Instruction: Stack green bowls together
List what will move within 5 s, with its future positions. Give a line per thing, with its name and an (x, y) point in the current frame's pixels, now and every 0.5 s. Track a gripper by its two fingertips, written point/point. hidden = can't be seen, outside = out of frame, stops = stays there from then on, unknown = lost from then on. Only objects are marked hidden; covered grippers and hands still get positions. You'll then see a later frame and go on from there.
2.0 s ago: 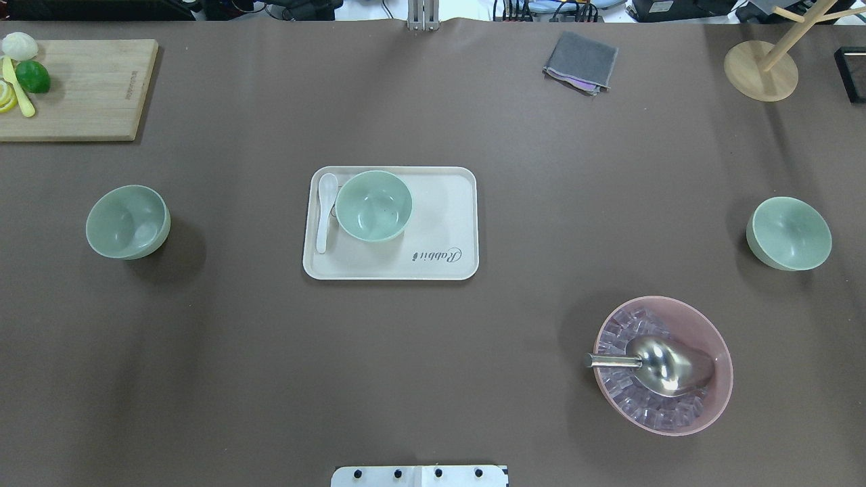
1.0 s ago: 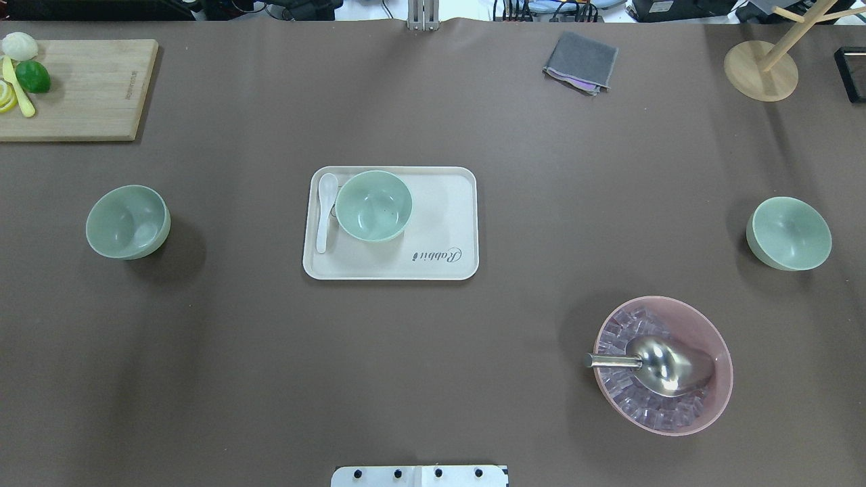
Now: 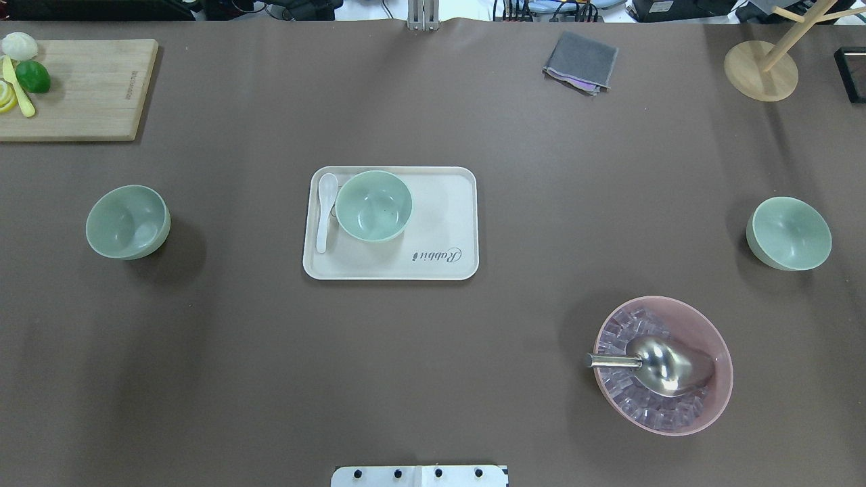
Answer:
pale green bowl: (789, 234) (789, 234) (789, 234) (789, 234) (789, 234) (789, 234) (789, 234) (789, 234) (781, 227) (761, 211) (741, 195)
robot's right gripper: outside outside outside outside outside outside (829, 193)/outside (808, 213)/(847, 200) (801, 227)/(835, 215) (811, 230)/(818, 228) (796, 212)/(798, 211)

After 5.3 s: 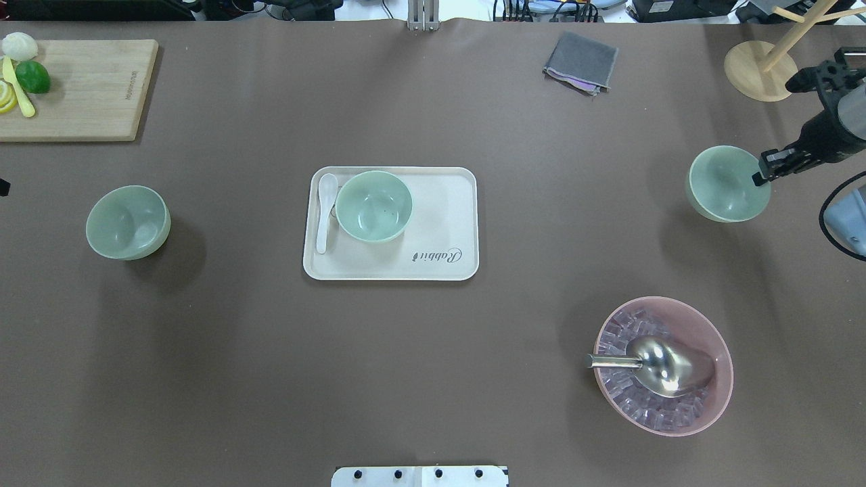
pale green bowl: (728, 184) (631, 174) (537, 179) (480, 179) (439, 180) (400, 182) (373, 184) (367, 189) (362, 194) (367, 201) (369, 203)
pale green bowl: (129, 222) (129, 222) (129, 222) (129, 222) (149, 207) (171, 191) (188, 178) (194, 170) (201, 162) (222, 146) (292, 158)
robot's left gripper: outside/(5, 191) (17, 213)/(63, 211) (61, 215)/(101, 213) (85, 218)/(108, 217) (118, 209)/(120, 209) (145, 195)/(147, 195) (154, 182)/(156, 182) (161, 174)/(164, 174) (164, 172)/(166, 171) (180, 161)/(182, 161) (255, 170)/(257, 169)
robot's right gripper: (753, 181)/(756, 181) (658, 173)/(660, 173) (567, 181)/(569, 181) (516, 184)/(518, 184) (468, 196)/(471, 196) (423, 194)/(425, 195) (412, 197)/(415, 198) (410, 205)/(413, 206) (401, 206)/(404, 206) (391, 190)/(415, 198) (470, 144)/(519, 162)

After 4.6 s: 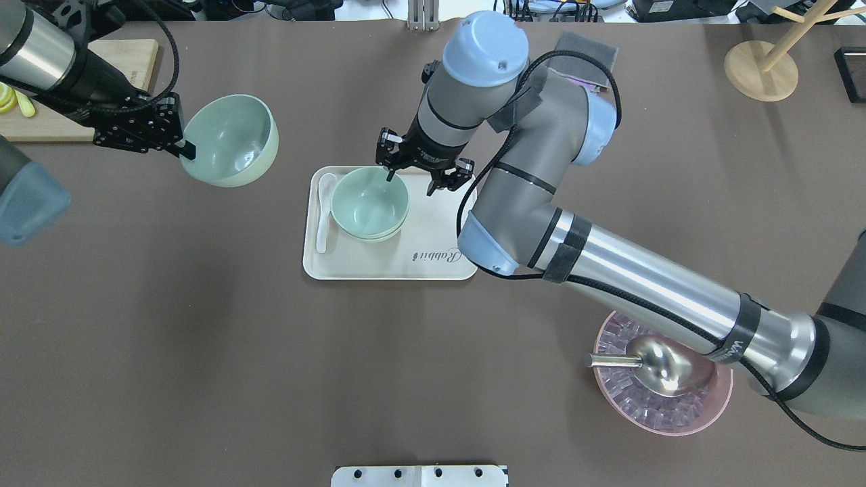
pale green bowl: (229, 141) (311, 165) (358, 191) (367, 192) (368, 197) stops
robot's left gripper: (195, 157)/(197, 156) (276, 179)/(278, 179) (318, 200)/(320, 199) (328, 198)/(330, 197) (318, 192)/(346, 186) (273, 167)/(324, 153) (151, 146)/(201, 141) outside/(40, 166) outside outside outside
robot's right gripper: (396, 177)/(431, 189) (511, 135)/(559, 152) (608, 122)/(654, 135) (632, 122)/(678, 133) (638, 120)/(684, 132) (647, 115)/(693, 127) (729, 111)/(776, 115) (859, 123)/outside outside outside outside

